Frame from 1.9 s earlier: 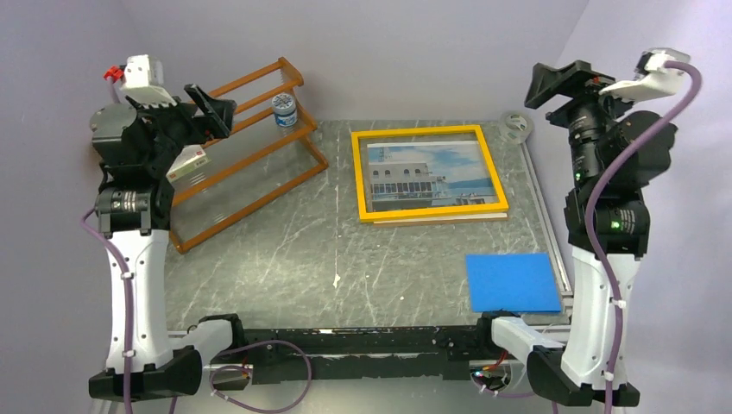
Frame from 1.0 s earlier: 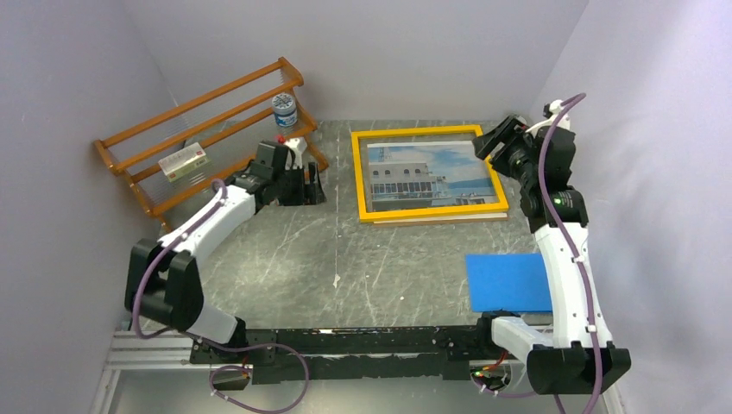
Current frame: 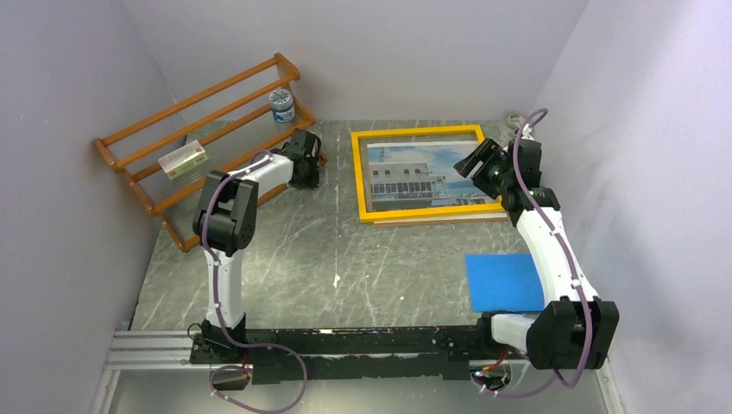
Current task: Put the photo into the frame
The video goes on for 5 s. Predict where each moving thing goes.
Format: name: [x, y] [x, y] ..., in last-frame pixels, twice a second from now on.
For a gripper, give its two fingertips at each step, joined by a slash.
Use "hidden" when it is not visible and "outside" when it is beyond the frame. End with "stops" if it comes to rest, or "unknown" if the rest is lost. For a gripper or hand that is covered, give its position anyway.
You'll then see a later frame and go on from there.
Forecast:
yellow wooden picture frame: [429, 172] [429, 172] [429, 172] [429, 172] [428, 173] [425, 178] [417, 182] stops
robot's left gripper: [298, 186]/[312, 186] [298, 173]/[313, 173] [299, 189]/[319, 187] [279, 210]/[301, 204] [287, 216]/[310, 207] [304, 200]/[324, 184] [336, 194]/[350, 178] [353, 185]/[356, 180] [354, 184]/[357, 181] [354, 176]/[358, 175] [351, 183]/[356, 184]
robot's right gripper: [457, 166]/[475, 179] [439, 184]/[459, 195] [376, 195]/[398, 198] [355, 207]/[371, 205] [358, 208]/[363, 207] [359, 208]/[365, 207] [361, 220]/[367, 219] [358, 223]/[364, 222] [346, 216]/[376, 212] [419, 136]/[436, 162] [434, 121]/[440, 151]

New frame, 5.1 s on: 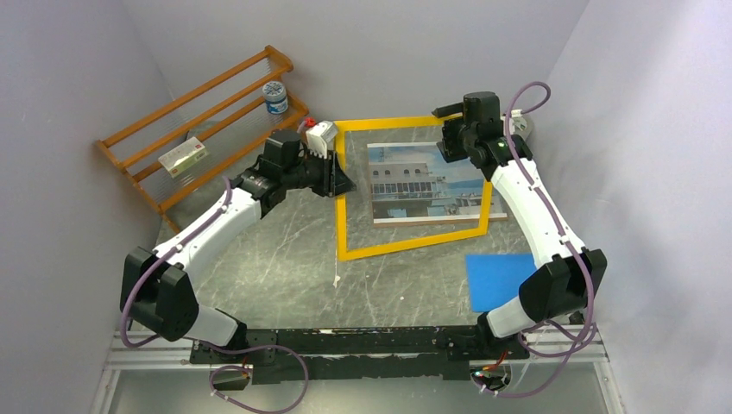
yellow wooden picture frame: [414, 185] [414, 186] [419, 182] [431, 168] [428, 149] [409, 138] [392, 139] [381, 145] [384, 157] [376, 171] [366, 204]
robot's left gripper: [349, 184]/[354, 186] [348, 187]/[353, 190] [341, 188]/[353, 194] [325, 192]/[343, 207] [318, 151]/[341, 166] [333, 161]/[348, 157] [366, 181]/[378, 174] [378, 175]/[381, 172] [369, 174]/[369, 172] [338, 181]/[340, 179] [318, 207]/[321, 206]
robot's right gripper: [436, 113]/[441, 142] [433, 113]/[435, 130] [432, 118]/[432, 127] [452, 105]/[452, 113] [428, 98]/[430, 105] [407, 99]/[408, 103] [378, 114]/[378, 117] [376, 115]/[376, 119] [385, 120]/[386, 130] [401, 141]/[409, 151] [399, 180]/[406, 188]

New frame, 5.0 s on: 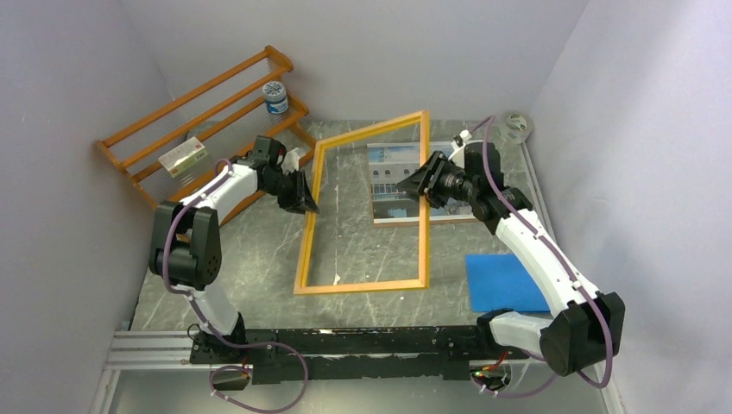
yellow wooden picture frame: [365, 207] [356, 238] [352, 244] [340, 246] stops
robot's left gripper: [315, 212]/[318, 211] [299, 238]/[303, 237] [294, 242]/[298, 241] [284, 241]/[288, 240] [271, 243]/[292, 240] [268, 213]/[294, 209] [345, 167]/[367, 167] [404, 179]/[417, 175] [418, 190]/[433, 191] [414, 196]/[428, 201] [414, 197]/[426, 202]
robot's right gripper: [398, 185]/[406, 193] [391, 220]/[401, 228] [391, 227]/[402, 236] [411, 223]/[427, 233] [454, 201]/[468, 216] [492, 200]/[504, 219] [506, 203]/[516, 221] [499, 204]/[504, 215] [500, 201]/[506, 214] [497, 193]/[502, 205] [487, 190]/[490, 201]

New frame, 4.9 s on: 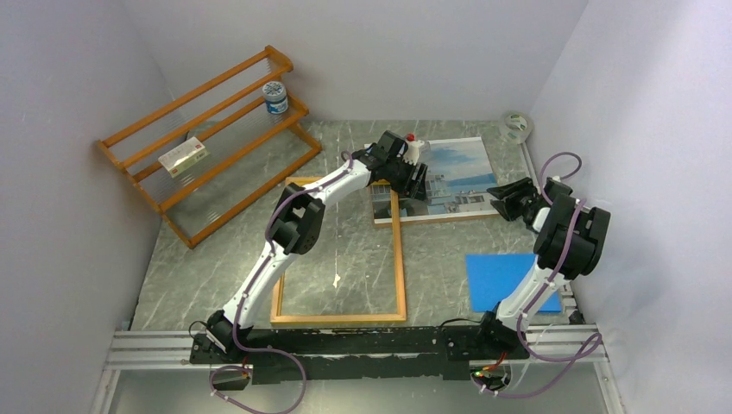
clear glazing sheet: [432, 178] [432, 178] [432, 178] [432, 178] [432, 178] [432, 178] [432, 178] [432, 176] [429, 162] [421, 138] [415, 116]
robot's left gripper: [414, 197]/[426, 202] [413, 197]/[427, 202] [393, 179]/[410, 180] [353, 160]/[372, 156] [342, 161]/[363, 156] [349, 162]/[363, 152] [357, 163]/[366, 152] [365, 158]/[365, 158] [370, 139]/[370, 139] [370, 119]/[370, 119] [369, 94]/[369, 94]
robot's right gripper: [488, 190]/[492, 201] [496, 188]/[501, 200] [504, 184]/[511, 195] [497, 180]/[506, 191] [470, 186]/[481, 196] [463, 186]/[475, 196] [459, 182]/[473, 193] [458, 181]/[473, 193] [456, 185]/[476, 200] [454, 177]/[475, 192] [458, 170]/[479, 184]

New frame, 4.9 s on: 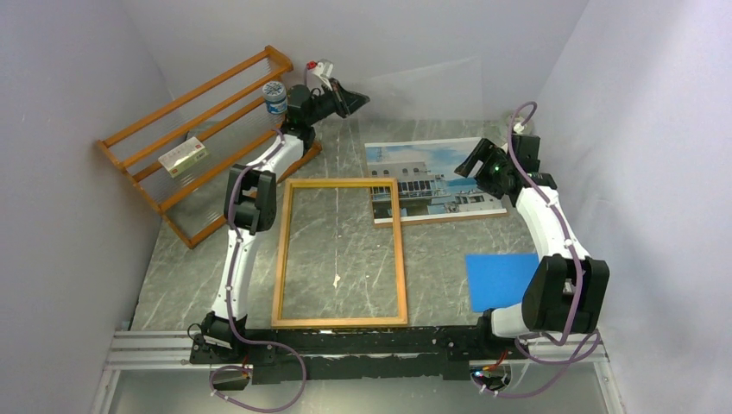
clear glazing sheet: [416, 118] [410, 103] [371, 105] [347, 121] [341, 139] [345, 149] [349, 151] [356, 158] [362, 168] [367, 178] [368, 181]
robot's left gripper: [369, 99]/[369, 99] [368, 78]/[368, 78] [354, 46]/[354, 46] [333, 59]/[333, 59] [334, 95]/[334, 95] [335, 101]/[335, 101] [336, 100]/[336, 101] [311, 93]/[331, 111] [276, 114]/[306, 121] [263, 206]/[289, 200] [276, 241]/[289, 236]
robot's right gripper: [458, 170]/[479, 185] [464, 151]/[486, 164] [468, 101]/[493, 107] [430, 95]/[454, 86] [397, 125]/[417, 104] [393, 159]/[399, 147] [391, 164]/[391, 163] [392, 174]/[393, 174] [392, 166]/[392, 166] [400, 161]/[400, 161] [403, 163]/[403, 163]

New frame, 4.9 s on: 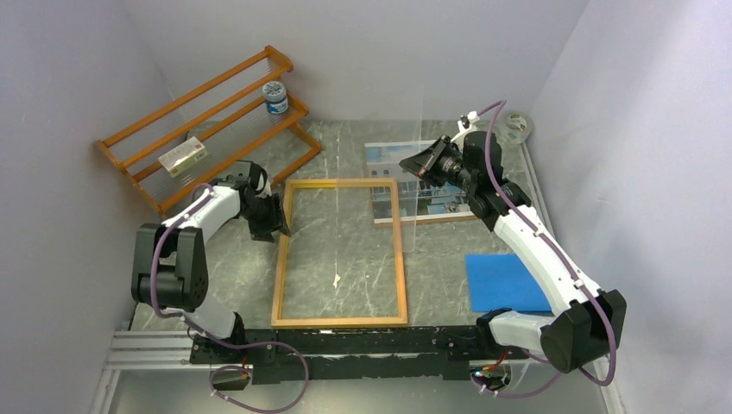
yellow wooden picture frame: [340, 252] [347, 249] [354, 246] stops
clear glazing sheet: [368, 181] [369, 181] [360, 196] [344, 212] [346, 227] [350, 236] [351, 238] [352, 240] stops
robot's left gripper: [275, 240]/[289, 235] [284, 244]/[291, 241] [289, 239]/[301, 232] [260, 225]/[275, 218] [268, 245]/[290, 232] [282, 247]/[301, 234] [285, 244]/[303, 232] stops
robot's right gripper: [402, 162]/[403, 162] [404, 162]/[404, 162] [393, 178]/[393, 178] [363, 193]/[363, 193] [373, 221]/[374, 221] [385, 222]/[386, 222] [387, 227]/[387, 227] [389, 227]/[389, 227] [391, 230]/[391, 230] stops

